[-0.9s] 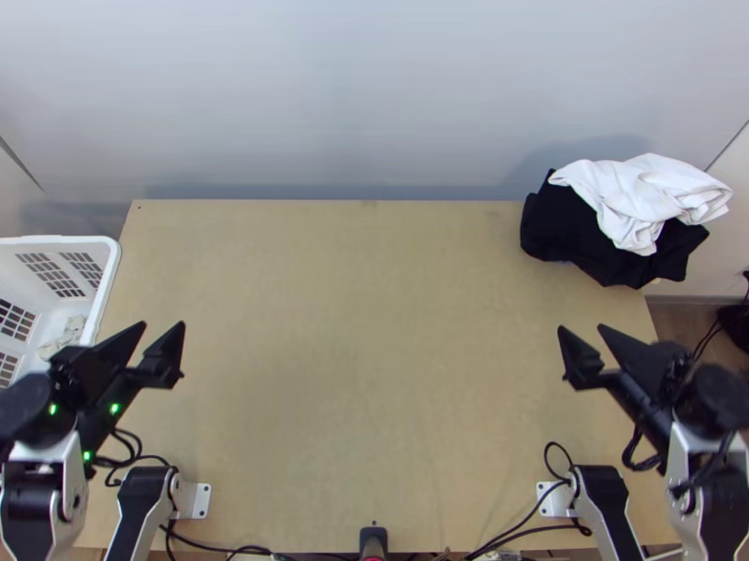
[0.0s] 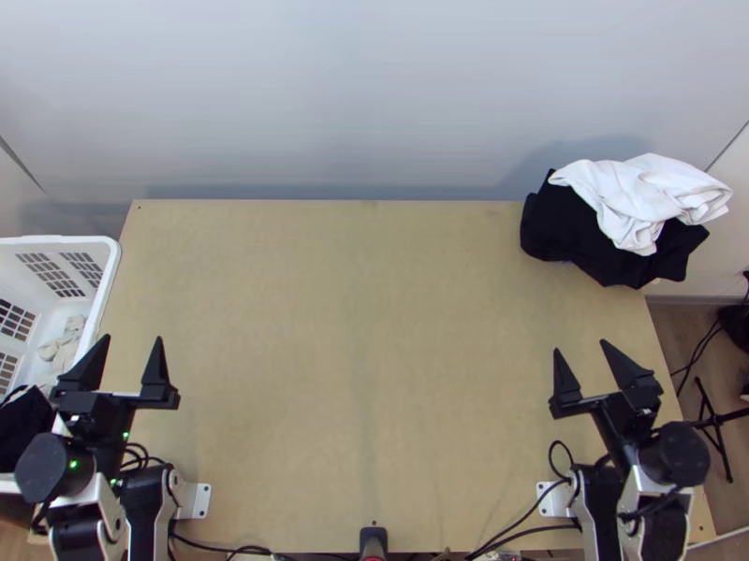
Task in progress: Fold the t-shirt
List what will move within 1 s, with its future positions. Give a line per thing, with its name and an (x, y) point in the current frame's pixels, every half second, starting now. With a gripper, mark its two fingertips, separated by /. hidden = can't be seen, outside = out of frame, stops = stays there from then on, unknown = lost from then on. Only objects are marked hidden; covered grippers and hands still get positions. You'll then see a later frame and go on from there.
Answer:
robot's left gripper: (112, 334)/(166, 338) (137, 329)/(185, 333) (147, 335)/(192, 338)
robot's right gripper: (554, 348)/(604, 339) (545, 345)/(594, 338) (541, 348)/(588, 340)

